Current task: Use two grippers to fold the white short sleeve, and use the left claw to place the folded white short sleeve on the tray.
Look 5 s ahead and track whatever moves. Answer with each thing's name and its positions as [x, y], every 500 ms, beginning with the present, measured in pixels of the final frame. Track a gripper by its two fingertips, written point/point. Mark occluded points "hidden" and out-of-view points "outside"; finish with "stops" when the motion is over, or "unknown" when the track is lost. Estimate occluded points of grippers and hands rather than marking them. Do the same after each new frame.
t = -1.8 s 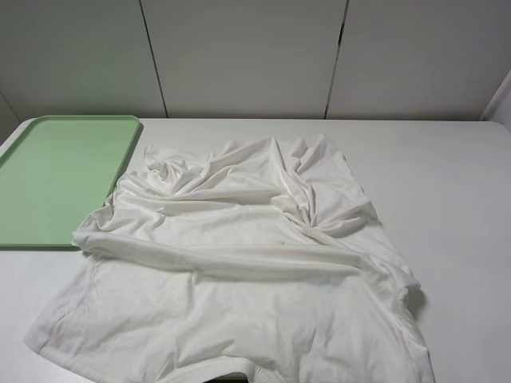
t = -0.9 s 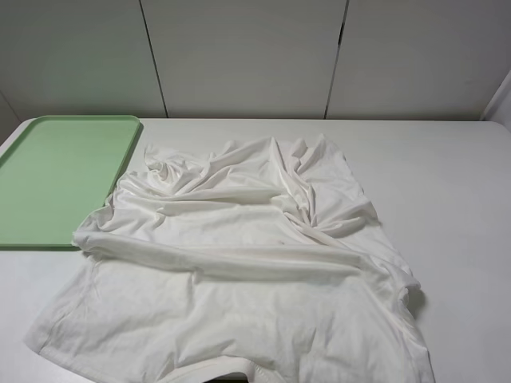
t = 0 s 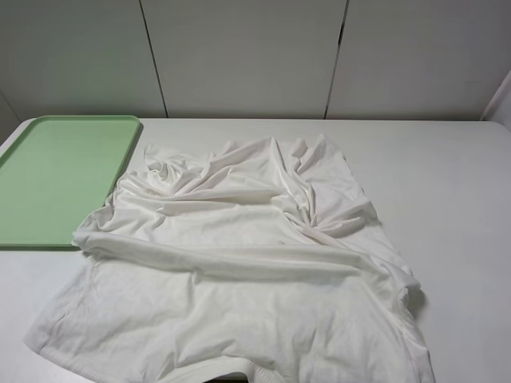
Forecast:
left gripper: outside outside outside outside outside [56, 260]/[65, 251] [52, 267]/[61, 257] [48, 272]/[58, 262] [48, 271]/[59, 261] [56, 265]/[66, 255] [77, 249]/[86, 238]
right gripper: outside outside outside outside outside [386, 253]/[380, 242] [382, 274]/[376, 264] [380, 293]/[372, 284] [384, 297]/[372, 287] [384, 292]/[372, 284] [378, 278]/[373, 274]

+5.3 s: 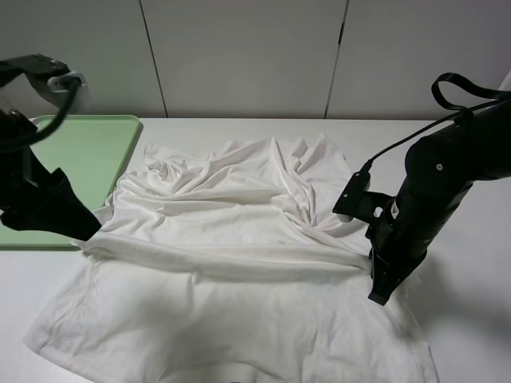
white short-sleeve shirt: [238, 273] [238, 273] [238, 273] [238, 273] [238, 273] [239, 272] [247, 268] [255, 225] [263, 169] [263, 144] [255, 181]
left gripper: [89, 236]/[99, 226] [82, 257]/[96, 251] [71, 253]/[91, 251] [79, 260]/[100, 257] [91, 266]/[112, 259] [100, 268]/[118, 259] [106, 235]/[119, 228] [86, 180]/[97, 174] [59, 118]/[66, 112] [42, 78]/[47, 73] outside
right gripper: [378, 278]/[373, 274] [378, 278]/[373, 273] [377, 277]/[372, 272] [376, 276]/[371, 271] [375, 275]/[370, 270] [376, 273]/[370, 268] [380, 261]/[375, 255] outside outside outside outside

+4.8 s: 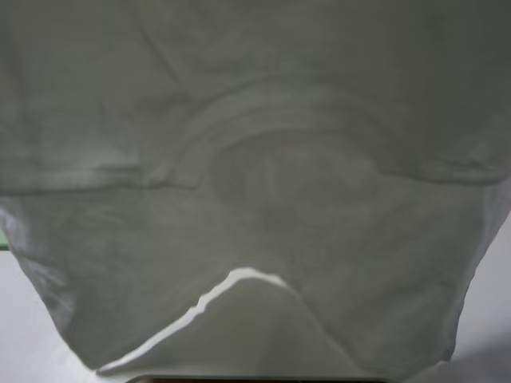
white short-sleeve shirt: [255, 164] [254, 217] [254, 225] [254, 233] [254, 244] [255, 258] [255, 272] [254, 282] [252, 287] [238, 293] [231, 295]
left gripper: outside [61, 100]/[71, 96] [77, 118]/[85, 115] [92, 137]/[100, 133] [99, 162]/[106, 158] [99, 184]/[106, 180] [99, 206]/[105, 202] [82, 224]/[89, 220] [77, 252]/[84, 248] [58, 285]/[68, 276] outside
right gripper: outside [439, 74]/[435, 65] [426, 100]/[422, 93] [414, 126]/[409, 120] [403, 155]/[399, 149] [401, 170]/[397, 164] [399, 186]/[395, 179] [392, 205]/[388, 199] [402, 249]/[398, 243] [405, 317]/[377, 258] [407, 298]/[376, 247]

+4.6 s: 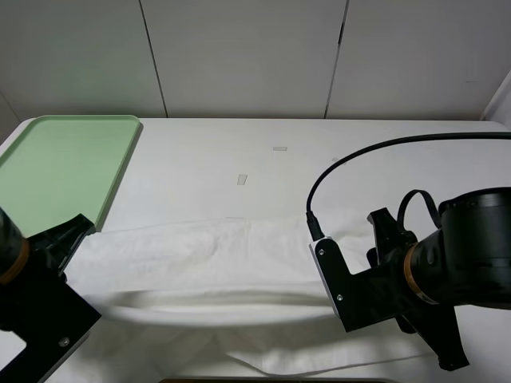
white short-sleeve shirt: [236, 294] [230, 296] [225, 297] stops
right gripper: [406, 326]/[374, 259] [407, 294]/[377, 245] [408, 263]/[380, 232] [409, 181]/[392, 164] outside outside outside outside outside outside outside

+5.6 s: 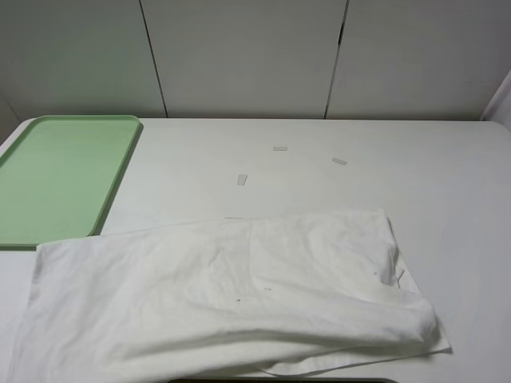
right gripper: outside outside [494, 138]/[500, 165] [418, 142]/[424, 162] [435, 166]/[453, 176] [417, 180]/[483, 178] [413, 206]/[474, 206] [409, 232]/[465, 233] [402, 256]/[457, 257] [388, 251]/[441, 257] [379, 251]/[430, 258]

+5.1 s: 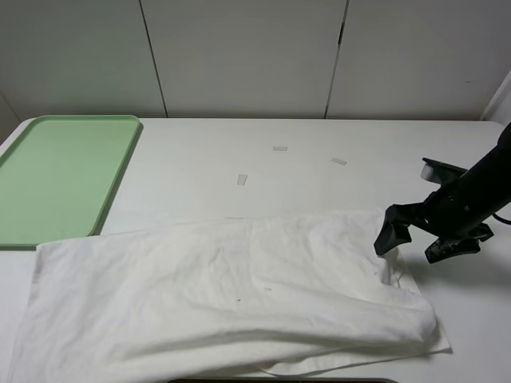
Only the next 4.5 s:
white short-sleeve shirt: [222, 298] [222, 298] [222, 298] [236, 297] [260, 294] [258, 294] [255, 294] [237, 296] [224, 297] [221, 298]
right gripper: [378, 251]/[429, 259] [366, 253]/[416, 257] [354, 257]/[403, 258] [368, 259]/[401, 257] [399, 256]/[406, 255] [376, 248]/[383, 246] [354, 239]/[361, 238] [318, 243]/[326, 242] [287, 243]/[296, 241] [242, 249]/[293, 243]

